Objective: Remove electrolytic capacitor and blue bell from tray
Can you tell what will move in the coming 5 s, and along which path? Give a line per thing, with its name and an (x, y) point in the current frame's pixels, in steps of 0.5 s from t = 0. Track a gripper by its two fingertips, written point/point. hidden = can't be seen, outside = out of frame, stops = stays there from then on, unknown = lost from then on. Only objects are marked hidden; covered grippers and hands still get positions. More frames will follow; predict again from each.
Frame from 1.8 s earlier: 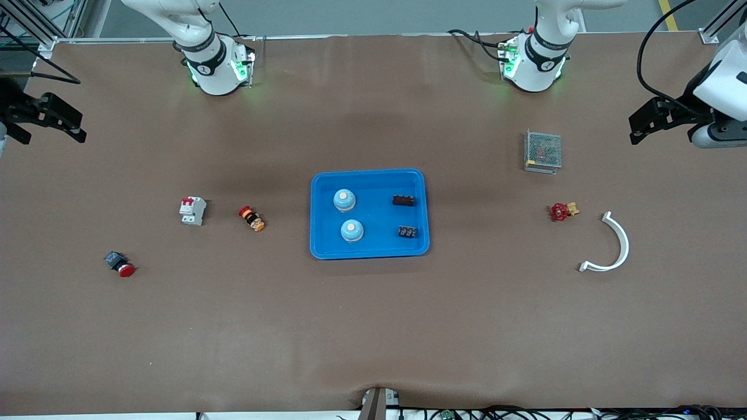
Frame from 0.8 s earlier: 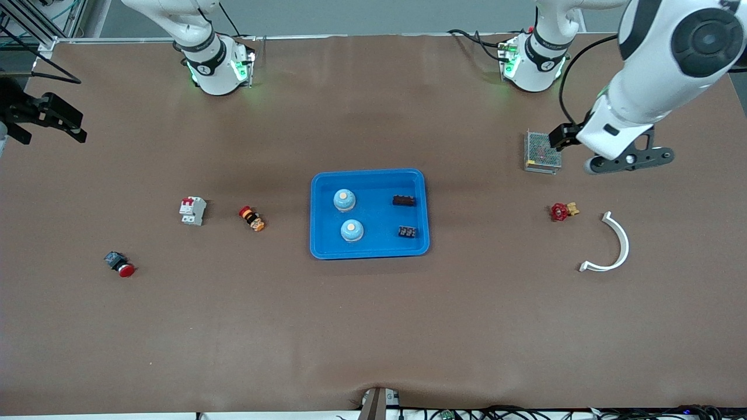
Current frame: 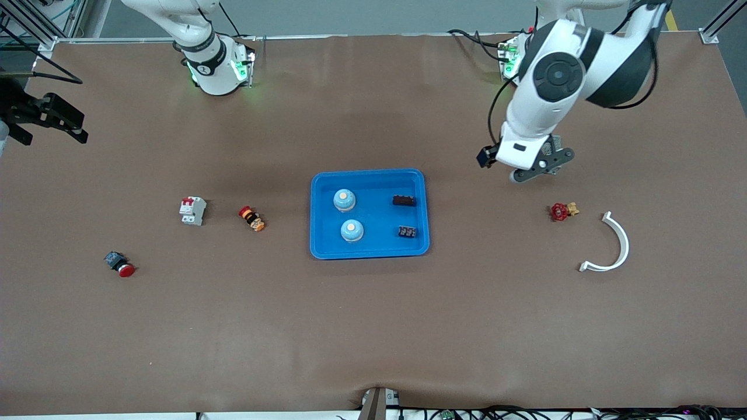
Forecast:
robot's left gripper: (489, 164)/(522, 149) (446, 178)/(471, 159) (419, 191)/(432, 171) (408, 210)/(415, 190) (403, 208)/(407, 191) (404, 207)/(406, 193) (404, 210)/(406, 201) (432, 215)/(435, 205) (484, 209)/(489, 200) (514, 199)/(519, 190) (529, 198)/(534, 190)
robot's right gripper: (34, 141)/(85, 140) (61, 156)/(111, 150) (132, 185)/(178, 179) (195, 220)/(235, 215) (239, 238)/(276, 233) (264, 245)/(299, 239) (289, 245)/(323, 238) (307, 243)/(340, 236) (320, 240)/(352, 232) (330, 242)/(361, 234) (332, 241)/(362, 233)

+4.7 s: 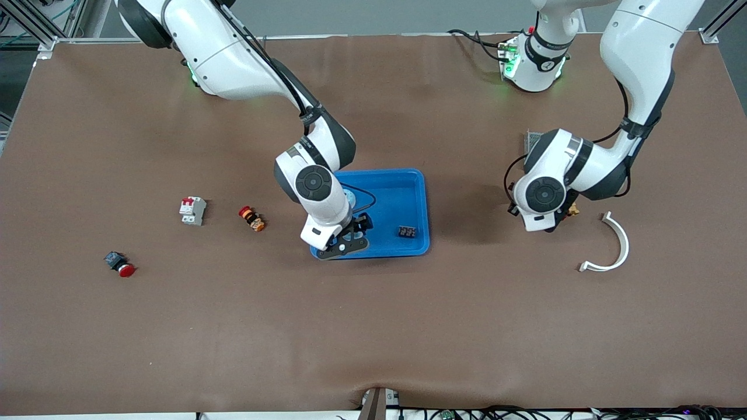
light blue bell: hidden hidden hidden hidden hidden hidden hidden hidden (330, 236) (278, 234) (212, 233)
robot's left gripper: (519, 196)/(524, 188) (532, 199)/(537, 191) (529, 205)/(539, 189) (516, 223)/(532, 195) (474, 231)/(485, 199) (430, 239)/(435, 208) (405, 242)/(408, 214) (402, 239)/(404, 216) (403, 234)/(404, 224) (418, 234)/(421, 223) (469, 229)/(474, 218)
robot's right gripper: (333, 241)/(363, 233) (331, 242)/(361, 234) (332, 239)/(362, 231) (339, 233)/(368, 225) (336, 233)/(365, 226) (336, 233)/(365, 225) (337, 233)/(364, 226) (340, 234)/(360, 229) (321, 238)/(342, 233) (270, 243)/(293, 233) (199, 237)/(222, 223)

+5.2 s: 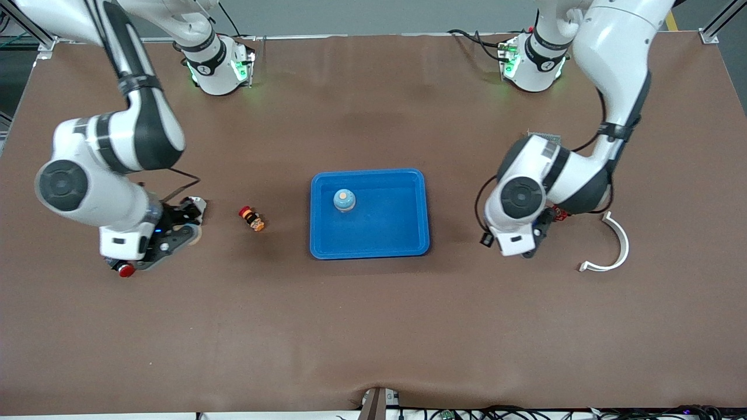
light blue bell: (189, 232) (140, 240) (132, 243) (139, 240) (146, 237) stops
robot's left gripper: (488, 231)/(494, 220) (537, 235)/(544, 226) (567, 236)/(574, 228) (569, 245)/(576, 237) (569, 257)/(586, 240) (580, 261)/(609, 242) (593, 243)/(632, 225) (598, 220)/(642, 207) (610, 183)/(660, 174) (625, 150)/(678, 149) (621, 138)/(673, 139)
robot's right gripper: (176, 238)/(198, 222) (125, 246)/(145, 229) (120, 249)/(138, 232) (132, 242)/(148, 227) (136, 244)/(152, 228) (141, 245)/(156, 230) (137, 249)/(160, 227) (134, 244)/(158, 223) (143, 229)/(173, 212) (191, 205)/(225, 197) (259, 188)/(294, 186)

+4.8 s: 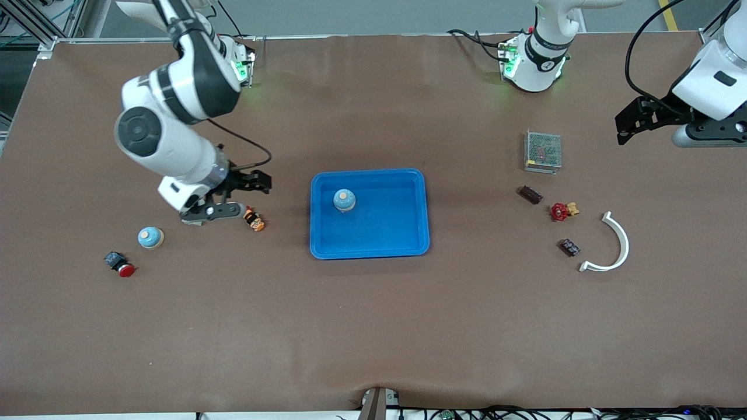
robot's right gripper: (232, 194)/(267, 190) (297, 185)/(330, 187) (311, 199)/(343, 202) (322, 200)/(352, 202) (326, 200)/(355, 202) (328, 202)/(357, 203) (329, 199)/(358, 201) (329, 201)/(358, 202) (333, 203)/(355, 204) (334, 203)/(354, 204) (326, 196)/(347, 198)

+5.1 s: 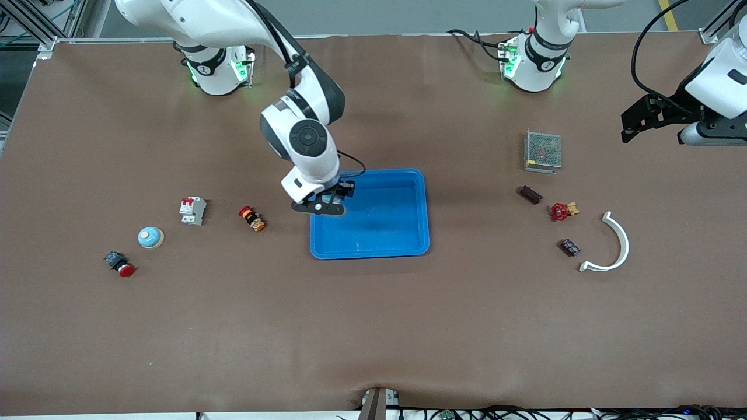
light blue bell: hidden hidden (229, 228) (212, 236) (215, 240) stops
robot's right gripper: (319, 195)/(341, 197) (265, 212)/(289, 209) (211, 229)/(234, 221) (201, 238)/(223, 228) (207, 245)/(227, 235) (209, 247)/(229, 237) (206, 249)/(226, 239) (208, 250)/(227, 240) (201, 252)/(229, 238) (197, 243)/(226, 230) (180, 200)/(216, 190)

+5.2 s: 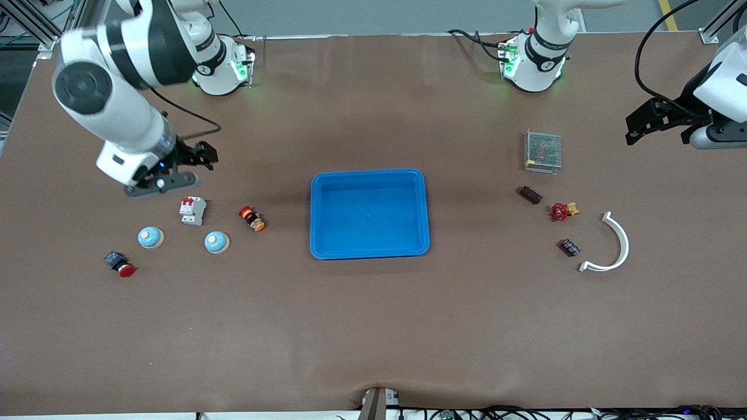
robot's right gripper: (170, 175)/(209, 167) (114, 140)/(159, 135) (62, 137)/(109, 134) (30, 136)/(79, 136) (35, 147)/(84, 148) (24, 150)/(74, 152) (27, 152)/(77, 154) (34, 152)/(81, 154) (23, 153)/(72, 155) (11, 153)/(61, 156) (10, 154)/(60, 157)

